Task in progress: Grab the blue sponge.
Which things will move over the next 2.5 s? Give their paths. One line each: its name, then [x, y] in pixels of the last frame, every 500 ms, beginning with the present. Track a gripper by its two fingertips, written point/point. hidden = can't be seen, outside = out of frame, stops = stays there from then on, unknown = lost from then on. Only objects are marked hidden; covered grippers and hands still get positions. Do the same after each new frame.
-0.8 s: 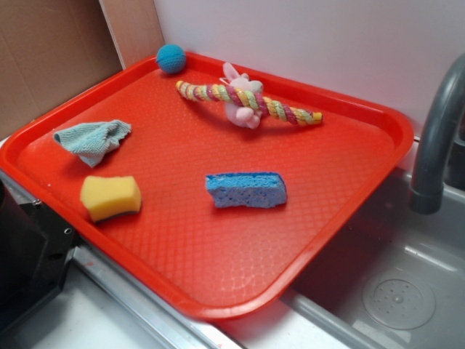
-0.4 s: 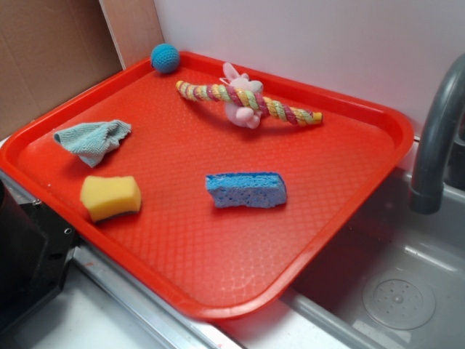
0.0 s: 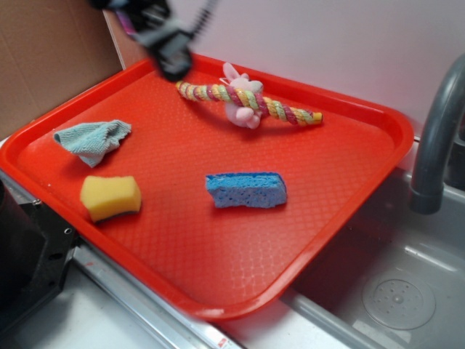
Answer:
blue sponge: [246, 190] [246, 190] [246, 190] [245, 185] [204, 130] [141, 24]
robot's right gripper: [165, 62]/[189, 92] [286, 140]/[298, 186] [239, 178]/[248, 219] [233, 200]/[237, 226] [187, 143]/[194, 161] [106, 23]/[125, 34]

